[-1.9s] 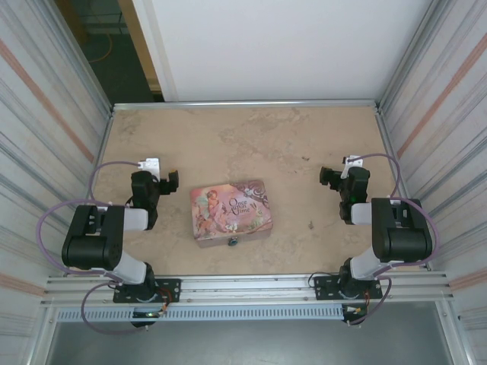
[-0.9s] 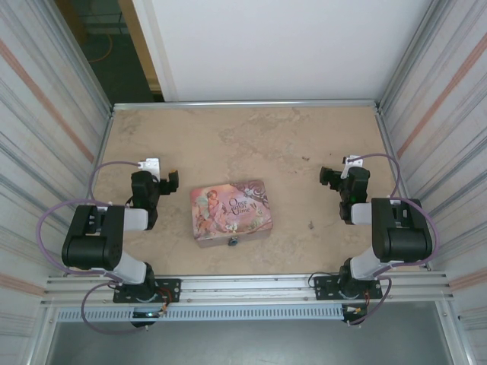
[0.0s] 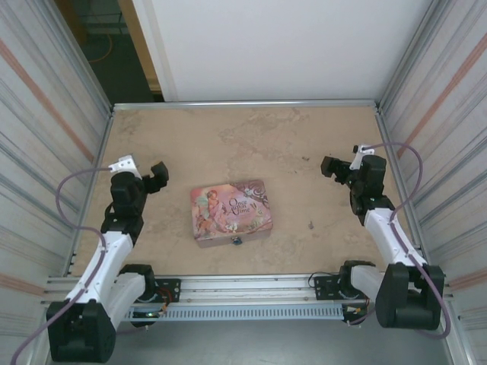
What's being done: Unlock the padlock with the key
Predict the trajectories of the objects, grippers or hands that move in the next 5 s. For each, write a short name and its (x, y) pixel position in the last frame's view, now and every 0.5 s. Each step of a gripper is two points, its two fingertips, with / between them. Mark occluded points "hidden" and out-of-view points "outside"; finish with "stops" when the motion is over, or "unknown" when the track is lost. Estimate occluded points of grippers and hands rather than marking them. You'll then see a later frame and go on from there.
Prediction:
pink storybook tin box: (231, 213) (231, 213) (231, 213) (231, 213) (232, 212) (235, 207) (240, 195) (245, 181) (248, 174) stops
small blue padlock: (237, 240) (235, 241) (234, 241) (234, 241) (235, 240) (239, 234) (238, 221) (240, 205) (241, 198) stops
robot's left gripper: (134, 173)/(159, 164) (155, 197)/(174, 184) (182, 222)/(203, 212) (188, 228)/(208, 217) (195, 228)/(215, 218) (200, 221)/(221, 210) (205, 203)/(226, 195) (211, 183)/(232, 176) (215, 171)/(235, 164) (210, 164)/(230, 156) (196, 162)/(216, 156)
robot's right gripper: (328, 159)/(353, 164) (301, 181)/(322, 187) (272, 207)/(291, 212) (259, 213)/(279, 217) (254, 216)/(274, 220) (252, 209)/(271, 213) (254, 198)/(273, 204) (257, 184)/(276, 191) (259, 181)/(278, 189) (263, 176)/(284, 184) (279, 181)/(301, 187)

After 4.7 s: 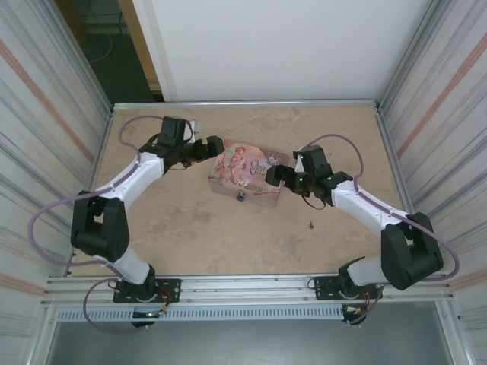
small metal key: (311, 225) (311, 225) (311, 225) (311, 225) (311, 225) hidden hidden hidden (258, 187) (256, 187) (252, 186)
robot's left gripper: (203, 156)/(223, 149) (191, 175)/(212, 169) (190, 201)/(209, 193) (190, 199)/(209, 191) (190, 199)/(209, 191) (190, 199)/(209, 191) (190, 195)/(209, 188) (206, 174)/(216, 175) (232, 174)/(236, 179) (245, 180)/(248, 185) (248, 181)/(250, 186)
robot's right gripper: (268, 177)/(290, 184) (288, 188)/(308, 194) (298, 213)/(314, 218) (307, 222)/(315, 225) (309, 224)/(314, 226) (311, 225)/(312, 225) (309, 214)/(309, 215) (287, 189)/(287, 188) (265, 185)/(265, 185) (256, 188)/(256, 188) (253, 185)/(253, 185)

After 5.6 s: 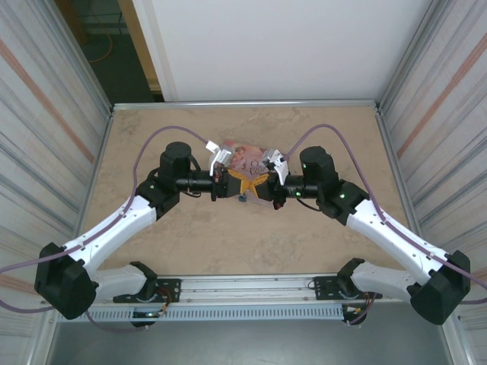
small metal key: (249, 186) (250, 184) (251, 183) (250, 182) (249, 183) (249, 185) (261, 189) hidden hidden hidden hidden
robot's left gripper: (249, 183)/(250, 185) (249, 182)/(249, 182) (249, 180)/(249, 180) (248, 179)/(249, 179) (248, 178)/(248, 178) (243, 173)/(247, 178) (221, 178)/(234, 185) (217, 189)/(232, 193) (225, 198)/(239, 201) (232, 197)/(245, 201) (237, 196)/(248, 199)
robot's right gripper: (250, 186)/(250, 186) (249, 186)/(251, 182) (256, 184)/(260, 178) (251, 188)/(254, 183) (250, 187)/(252, 185) (253, 187)/(253, 187) (264, 189)/(264, 189) (264, 184)/(264, 184) (262, 184)/(262, 184) stops

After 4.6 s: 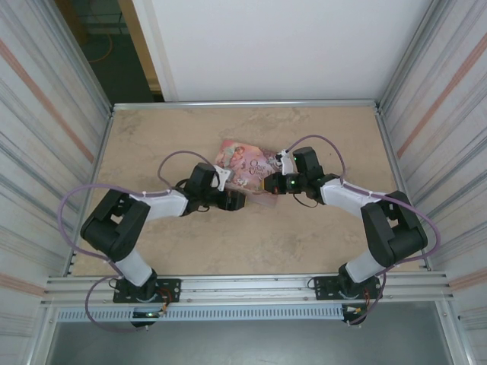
pink storybook tin box: (249, 173) (250, 170) (250, 169) (250, 169) (251, 169) (252, 171) (254, 171) (257, 171) stops
robot's left gripper: (233, 198)/(246, 201) (238, 194)/(248, 197) (236, 192)/(247, 195) (237, 192)/(247, 196) (239, 193)/(244, 195) (239, 195)/(244, 196) (244, 195)/(249, 195) (248, 195)/(252, 194) (250, 193)/(254, 191) stops
robot's right gripper: (262, 184)/(262, 184) (260, 183)/(260, 183) (259, 182)/(259, 182) (259, 182)/(259, 182) (259, 182)/(259, 182) (261, 180)/(261, 180) (269, 180)/(269, 180) (269, 201)/(269, 201) (266, 209)/(266, 209) (262, 207)/(262, 207) (261, 203)/(261, 203)

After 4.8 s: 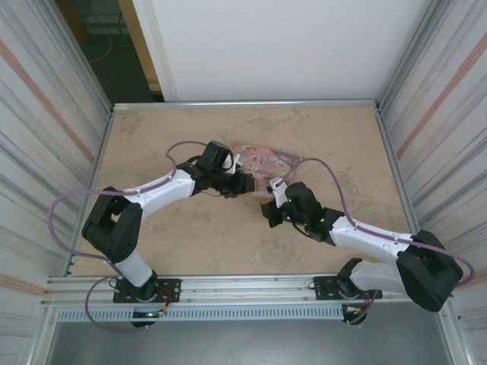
pink storybook tin box: (260, 171) (260, 171) (260, 170) (259, 170) (258, 170) (256, 169) (256, 168) (255, 166) stops
small metal key: (259, 202) (259, 198) (258, 196) (256, 195) (256, 193) (255, 192) (254, 191) (254, 189) (254, 192) (255, 196) (256, 197)
robot's left gripper: (252, 192)/(256, 190) (252, 192)/(256, 190) (252, 192)/(256, 190) (252, 191)/(256, 189) (252, 192)/(256, 190) (251, 191)/(255, 190) (251, 191)/(255, 189) (252, 188)/(255, 186) (251, 194)/(255, 192) (248, 194)/(255, 192) (242, 197)/(251, 193)
robot's right gripper: (261, 205)/(261, 205) (262, 201)/(262, 201) (261, 200)/(261, 200) (258, 198)/(258, 198) (259, 196)/(259, 196) (257, 195)/(258, 195) (255, 193)/(255, 192) (255, 190)/(255, 190) (254, 196)/(255, 196) (257, 196)/(257, 196) (257, 199)/(258, 199)

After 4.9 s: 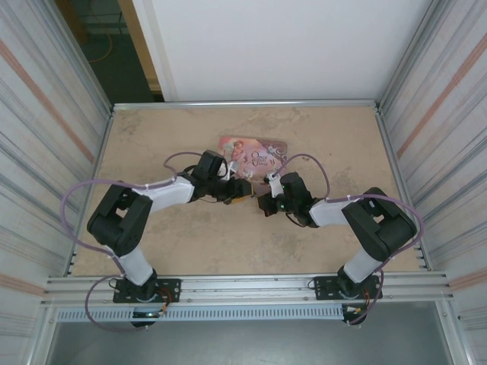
robot's left gripper: (245, 198)/(253, 194) (229, 186)/(239, 184) (206, 187)/(222, 188) (192, 200)/(210, 198) (202, 208)/(213, 201) (217, 207)/(223, 198) (231, 211)/(236, 202) (241, 211)/(244, 203) (245, 208)/(247, 200) (248, 204)/(250, 198) (250, 201)/(250, 199)
robot's right gripper: (257, 199)/(258, 199) (257, 200)/(258, 200) (257, 202)/(257, 202) (257, 204)/(257, 203) (257, 208)/(257, 208) (256, 209)/(256, 209) (255, 208)/(256, 208) (255, 208)/(255, 208) (255, 208)/(255, 208) stops

